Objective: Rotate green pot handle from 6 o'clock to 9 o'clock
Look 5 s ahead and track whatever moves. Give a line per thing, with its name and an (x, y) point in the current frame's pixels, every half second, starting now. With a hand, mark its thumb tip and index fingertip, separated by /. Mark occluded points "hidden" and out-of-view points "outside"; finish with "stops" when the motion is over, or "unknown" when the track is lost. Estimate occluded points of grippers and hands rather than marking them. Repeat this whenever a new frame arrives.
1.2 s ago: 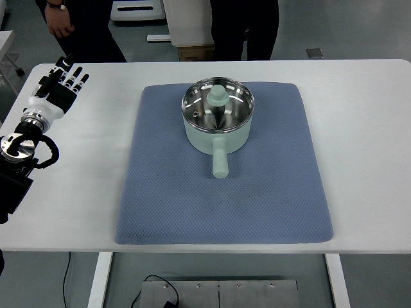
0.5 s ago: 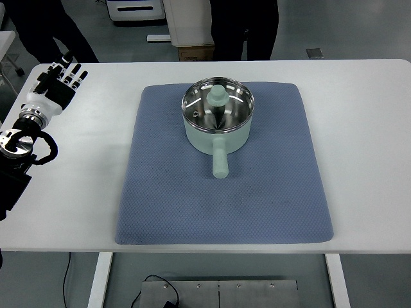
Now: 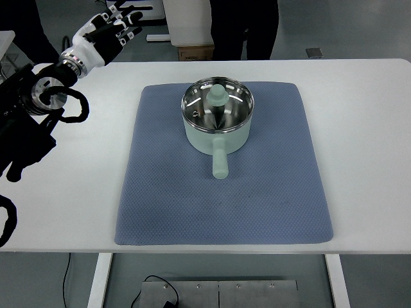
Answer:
green pot with lid: (218, 120) (218, 120) (218, 120) (218, 120) (217, 120) (213, 119) (211, 118) (208, 118) (206, 117) stops
black and white robot hand: (141, 15)/(123, 1) (261, 26)/(250, 1) (305, 158)/(337, 109) (250, 198)/(289, 161) (226, 198)/(264, 164) (205, 194)/(242, 161) (192, 190)/(228, 157) (176, 182)/(210, 150) (159, 173)/(193, 142) (151, 167)/(184, 136) (141, 157)/(173, 125)

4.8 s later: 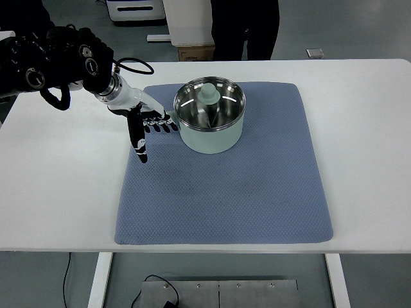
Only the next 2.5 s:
black and white robot hand: (145, 162)/(177, 130) (136, 149)/(167, 117) (128, 131)/(157, 97) (138, 100)/(155, 66) (155, 73)/(154, 48) (107, 44)/(99, 34)

